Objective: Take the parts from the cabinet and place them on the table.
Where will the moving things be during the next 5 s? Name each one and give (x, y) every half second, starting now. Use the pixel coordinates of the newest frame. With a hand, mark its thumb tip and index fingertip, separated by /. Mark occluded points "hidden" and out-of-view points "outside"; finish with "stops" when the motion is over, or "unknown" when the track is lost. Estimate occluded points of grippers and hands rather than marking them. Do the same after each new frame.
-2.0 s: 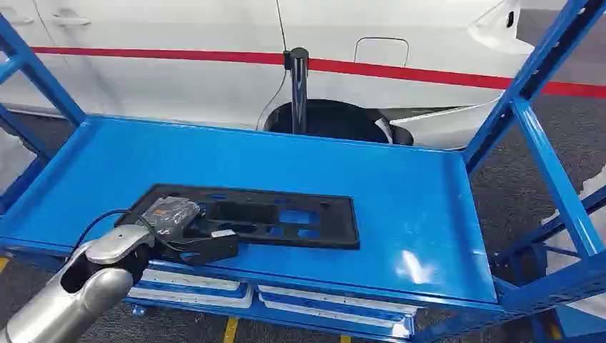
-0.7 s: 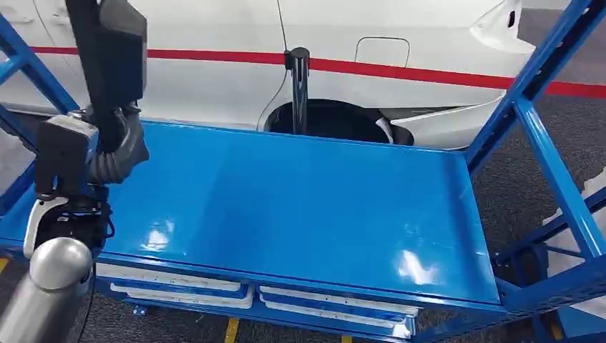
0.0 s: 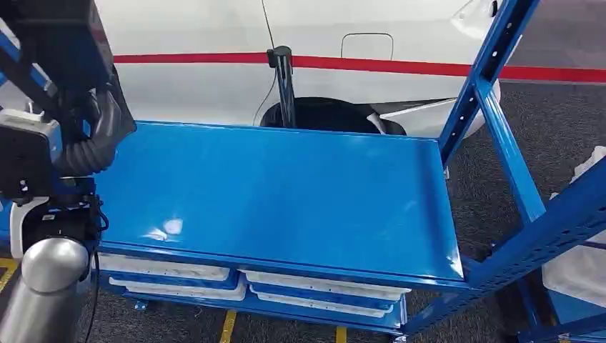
black license plate holder: (62, 40) (52, 38) (45, 40) (36, 45) (34, 45) (31, 45) (30, 44) (31, 42) (36, 41) (42, 38) (49, 35)
left robot hand: (62, 100)/(104, 91) (57, 97)/(98, 87) (51, 97)/(90, 86) (40, 93)/(76, 80) (37, 93)/(73, 79) (35, 93)/(69, 78) (34, 92)/(68, 77) (35, 90)/(71, 75) (40, 89)/(79, 75) (48, 91)/(87, 78) (53, 93)/(91, 82)

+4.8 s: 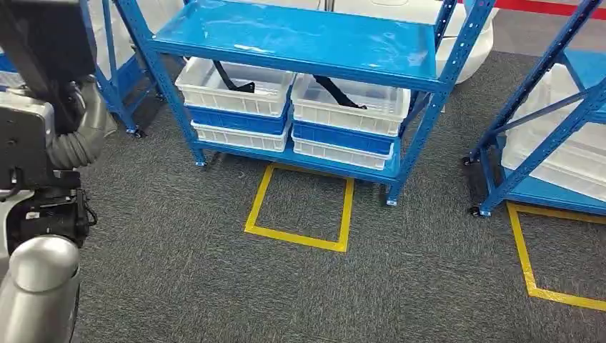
black license plate holder: (45, 36) (53, 34) (58, 34) (65, 34) (86, 33) (108, 30) (131, 34) (139, 34) (135, 32) (131, 29) (125, 28)
left robot hand: (51, 93)/(89, 81) (56, 94)/(94, 84) (59, 93)/(96, 82) (63, 94)/(98, 82) (76, 99)/(109, 92) (88, 95)/(117, 91) (101, 98)/(130, 94) (108, 100)/(137, 96) (107, 100)/(139, 95) stops
person's hand: outside outside outside outside outside outside outside outside outside (171, 147)/(170, 157) (199, 140)/(198, 150)

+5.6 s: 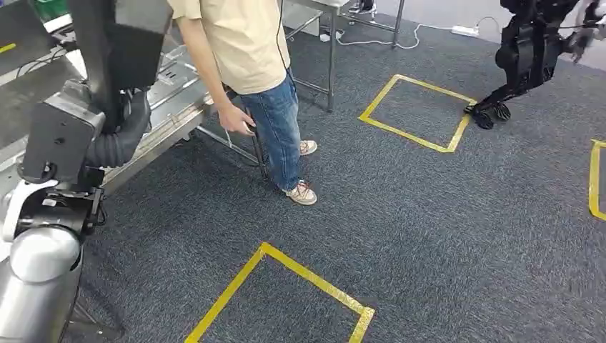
black license plate holder: (117, 28) (125, 28) (123, 27) (112, 25) (98, 25) (99, 27) (98, 31) (105, 34) (107, 36) (110, 37) (112, 39)
left robot hand: (100, 100)/(138, 90) (104, 100)/(143, 91) (102, 97)/(141, 88) (98, 96)/(140, 87) (91, 93)/(135, 82) (92, 97)/(134, 85) (97, 101)/(143, 89) (105, 103)/(152, 92) (110, 103)/(158, 91) (115, 103)/(165, 90) (121, 106)/(171, 91)
person's hand: (255, 125)/(253, 135) (288, 119)/(285, 129) (342, 122)/(337, 133) (374, 125)/(368, 135) (437, 149)/(430, 159) (469, 164)/(456, 172) (492, 180)/(477, 187) (509, 198)/(492, 204) (524, 224)/(506, 230) (539, 251)/(519, 256) (554, 279)/(533, 283)

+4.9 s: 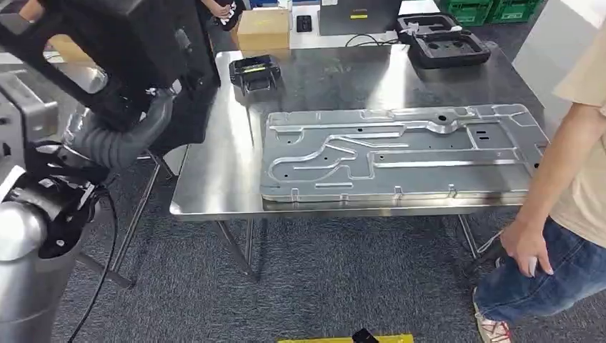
black license plate holder: (112, 38) (114, 43) (134, 43) (179, 38) (357, 74) (461, 78) (431, 105) (406, 161) (398, 204) (402, 229) (405, 254)
left robot hand: (119, 103)/(170, 89) (126, 116)/(173, 100) (146, 124)/(189, 111) (185, 125)/(224, 123) (263, 135)/(286, 121) (330, 130)/(335, 105) (351, 129)/(356, 99) (357, 154)/(367, 123) (355, 178)/(368, 148) (319, 156)/(331, 122) (284, 135)/(294, 96)
person's hand: (551, 272)/(530, 277) (567, 306)/(544, 309) (577, 326)/(552, 328) outside outside outside outside outside outside outside outside

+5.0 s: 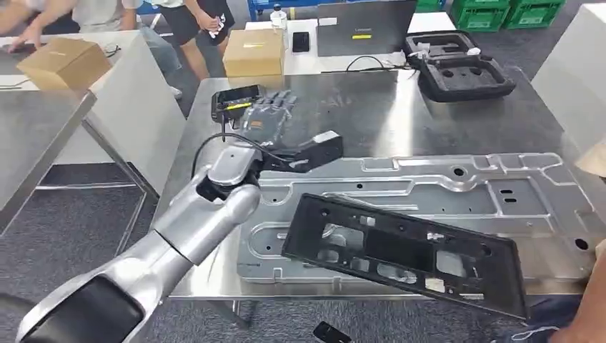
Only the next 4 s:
black license plate holder: (405, 254) (405, 228) (405, 202) (404, 177) (405, 156) (405, 136) (400, 113) (395, 93) (401, 85)
left robot hand: (284, 135)/(294, 96) (269, 126)/(279, 90) (254, 118)/(263, 85) (231, 112)/(238, 81) (174, 113)/(175, 85) (117, 114)/(112, 88) (73, 119)/(66, 95) (38, 125)/(30, 101) (32, 127)/(23, 104)
person's hand: outside outside outside (564, 287)/(543, 292) (531, 261)/(510, 267) (498, 234)/(478, 241) (481, 200)/(463, 208) (472, 169)/(455, 178) (475, 157)/(459, 167)

